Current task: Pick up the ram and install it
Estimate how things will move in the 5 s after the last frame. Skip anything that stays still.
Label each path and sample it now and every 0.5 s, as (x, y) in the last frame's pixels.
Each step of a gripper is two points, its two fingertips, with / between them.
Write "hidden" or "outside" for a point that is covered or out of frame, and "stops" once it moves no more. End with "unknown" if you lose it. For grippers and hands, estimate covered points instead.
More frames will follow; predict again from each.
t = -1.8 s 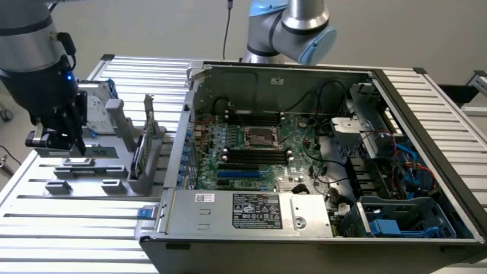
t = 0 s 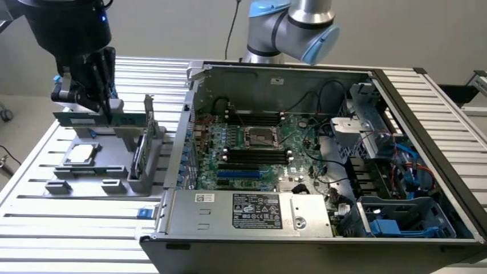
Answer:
green RAM stick: (101, 119) (115, 118) (129, 116) (145, 115) (160, 114) (173, 112) (185, 109) (197, 107) (209, 107) (220, 107) (232, 108)
gripper: (105, 119)/(104, 121) (118, 115)/(117, 117) (133, 114)/(133, 116) (148, 113)/(148, 115) (163, 112)/(162, 114) (176, 111)/(176, 113) (188, 108)/(187, 110) (200, 106)/(200, 108) (212, 105)/(212, 107) (224, 105)/(224, 106) (234, 106)/(234, 108)

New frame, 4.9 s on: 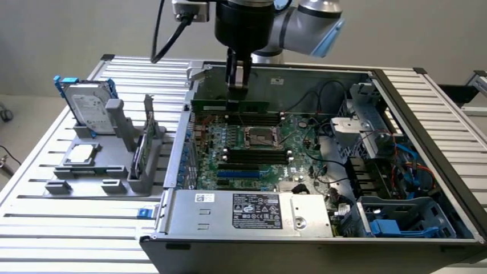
green RAM stick: (230, 107) (240, 109) (250, 112) (257, 116) (259, 118) (260, 120) (260, 121) (261, 122) (262, 123) stops
gripper: (232, 106)/(232, 107) (242, 108)/(242, 109) (252, 111)/(252, 112) (259, 114)/(259, 116) (262, 117)/(262, 119) (262, 120)/(262, 121) (261, 120)/(261, 122) (261, 121)/(262, 123) (263, 122)/(263, 124) stops

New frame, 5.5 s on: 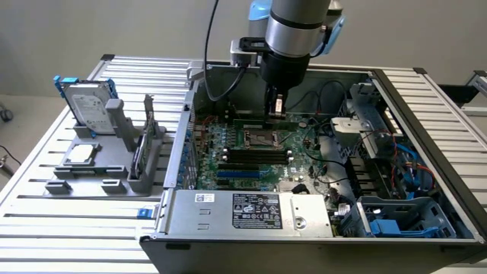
green RAM stick: (266, 126) (266, 126) (265, 127) (263, 129) (263, 129) (263, 129) (263, 129) (263, 129) (263, 129) (262, 133) (260, 137)
gripper: (267, 124)/(267, 126) (267, 125)/(267, 126) (267, 126)/(267, 128) (265, 128)/(265, 129) (265, 128)/(265, 129) (265, 128)/(265, 129) (265, 128)/(265, 129) (265, 128)/(265, 129) (265, 128)/(265, 130) (263, 132)/(263, 133) (260, 135)/(260, 137)

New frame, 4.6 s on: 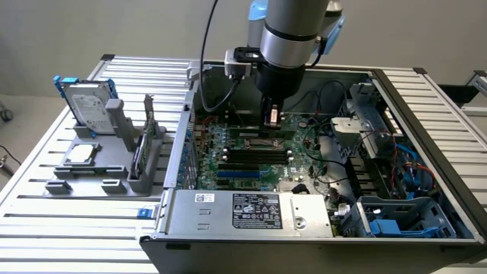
green RAM stick: (262, 134) (260, 138) (258, 141) (257, 144) (258, 147) (259, 149) (259, 150) stops
gripper: (263, 132)/(263, 134) (259, 136)/(259, 138) (259, 139)/(259, 141) (258, 142)/(258, 143) (259, 144)/(259, 146) (260, 147)/(260, 149) (260, 148)/(260, 149) stops

